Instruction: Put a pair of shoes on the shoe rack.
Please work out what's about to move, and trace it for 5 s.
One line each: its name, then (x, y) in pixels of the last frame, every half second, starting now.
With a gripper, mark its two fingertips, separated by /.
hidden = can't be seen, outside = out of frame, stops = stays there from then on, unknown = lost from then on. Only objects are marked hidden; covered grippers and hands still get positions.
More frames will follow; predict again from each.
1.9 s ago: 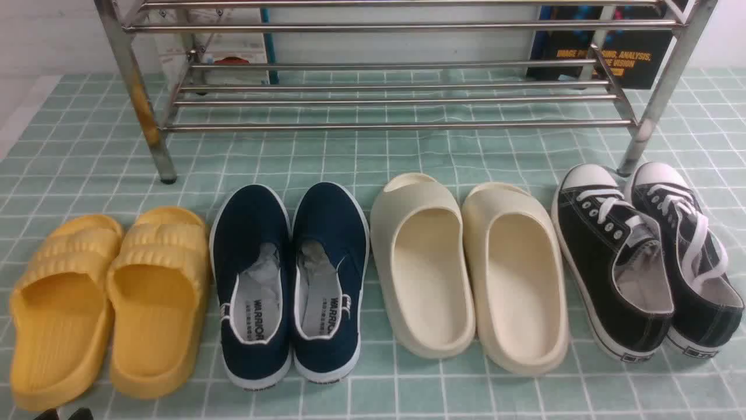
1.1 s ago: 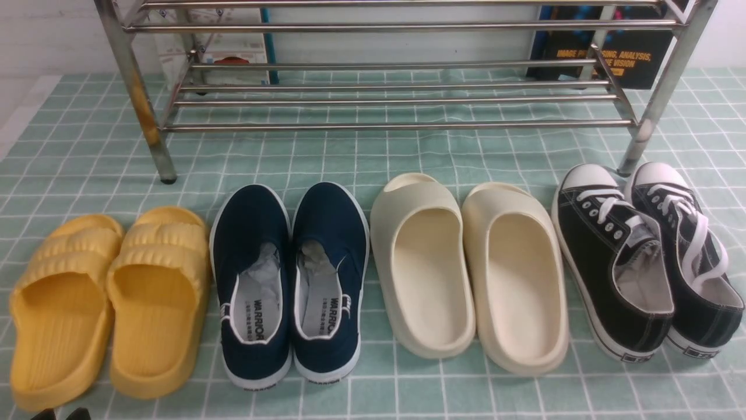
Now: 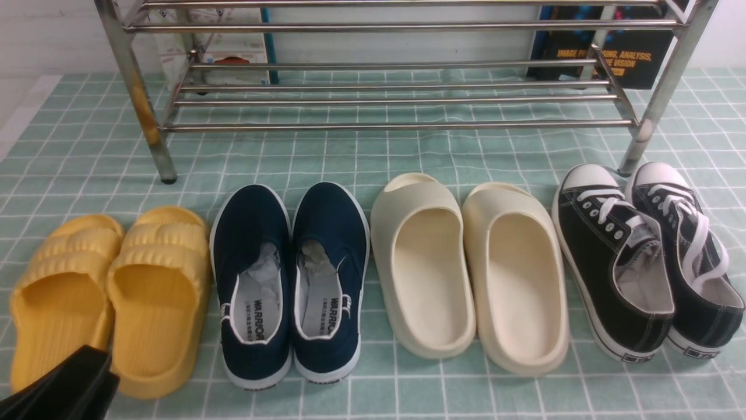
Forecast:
navy slip-on shoe: (252, 285) (252, 285) (252, 285) (252, 285) (252, 285) (240, 279) (198, 170) (225, 120) (243, 106) (243, 100) (244, 96)
robot's left gripper: (98, 370)/(89, 352) (91, 325)/(100, 319) (11, 332)/(14, 332) (183, 280)/(237, 281) (232, 308)/(269, 308) (222, 282)/(225, 282) (165, 171)/(169, 171) (201, 121)/(204, 121) (225, 98)/(228, 97) (217, 83)/(228, 81) (177, 45)/(204, 40)

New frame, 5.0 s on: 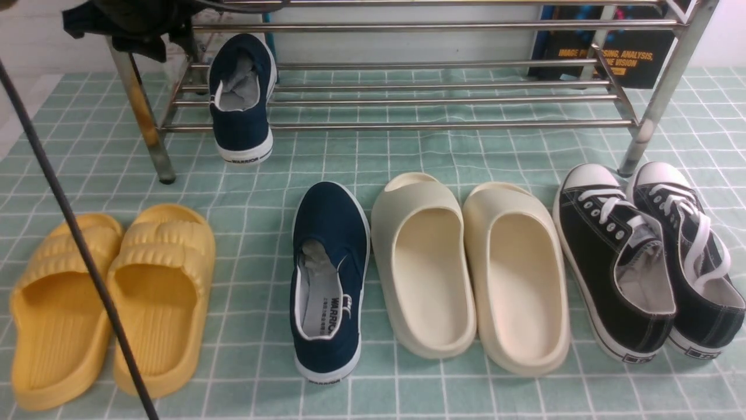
navy slip-on shoe: (329, 281) (329, 281) (329, 281) (329, 281) (329, 281) (329, 281) (329, 281) (329, 281) (329, 281) (328, 244) (298, 163)
robot's left gripper: (177, 45)/(204, 40) (241, 174)/(241, 174) (248, 148)/(248, 148) (237, 145)/(237, 145) (234, 142)/(240, 141) (191, 109)/(221, 108) (260, 194)/(283, 197) (288, 291)/(311, 293) (296, 303)/(320, 306) (305, 260)/(307, 260) (279, 176)/(280, 176)

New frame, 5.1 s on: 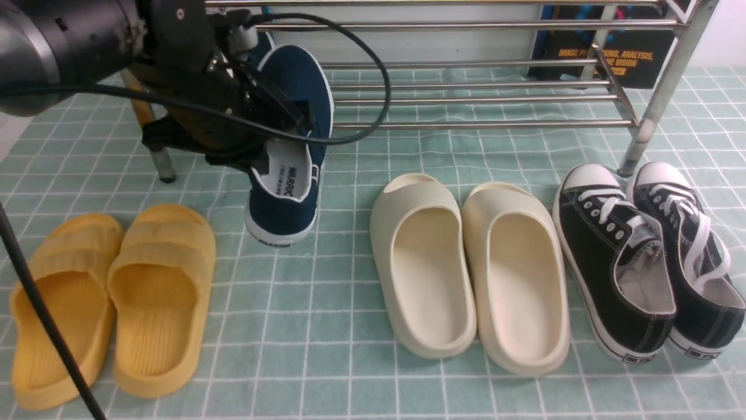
navy slip-on shoe: (290, 145) (325, 123) (313, 102) (305, 91) (303, 89) stops
robot's left gripper: (271, 156)/(272, 156) (310, 135)/(311, 134) (296, 106)/(296, 105) (285, 92)/(292, 89) (266, 78)/(290, 70) (281, 77)/(290, 76) (318, 152)/(319, 152) (291, 124)/(293, 124) (270, 101)/(272, 100) (166, 168)/(169, 167) outside

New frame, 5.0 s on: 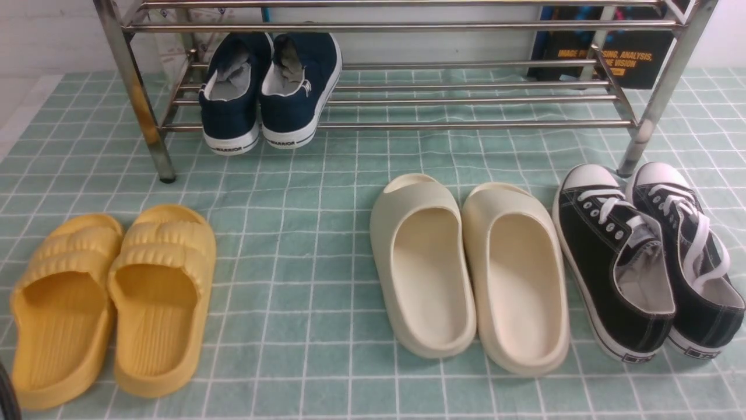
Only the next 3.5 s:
robot's left gripper: outside outside (10, 351)/(10, 351) (29, 392)/(29, 392) (55, 417)/(55, 417) stops

